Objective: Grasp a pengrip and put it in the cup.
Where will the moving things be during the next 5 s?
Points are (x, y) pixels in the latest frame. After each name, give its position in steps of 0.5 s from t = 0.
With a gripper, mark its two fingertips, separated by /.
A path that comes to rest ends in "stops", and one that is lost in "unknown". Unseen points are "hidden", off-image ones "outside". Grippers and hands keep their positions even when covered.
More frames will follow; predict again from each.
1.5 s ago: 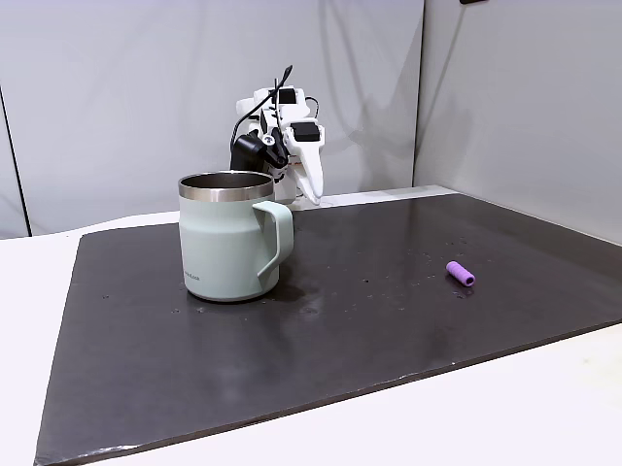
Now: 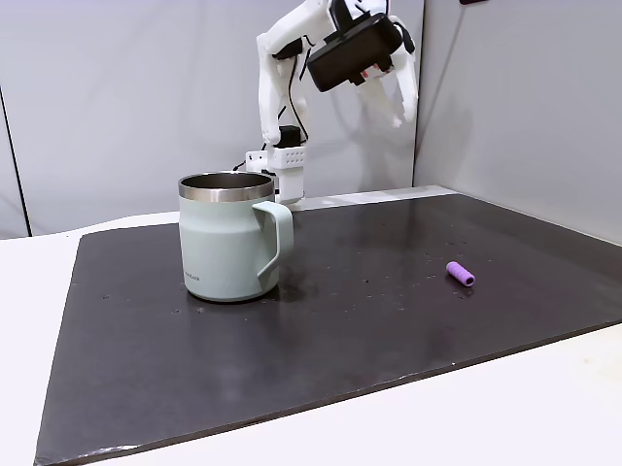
purple pen grip: (461, 274) (461, 274) (461, 274) (461, 274) (461, 274) (460, 264) (451, 214) (423, 158) (320, 80) (255, 103) (211, 143)
white robot gripper: (398, 126)/(409, 120) (419, 158)/(434, 152) (441, 189)/(459, 184) (446, 237)/(483, 229) (444, 274)/(484, 265) (448, 271)/(476, 265) (440, 220)/(464, 214) (414, 163)/(433, 158) (310, 86)/(330, 80) (245, 106)/(263, 105) (200, 142)/(218, 146)

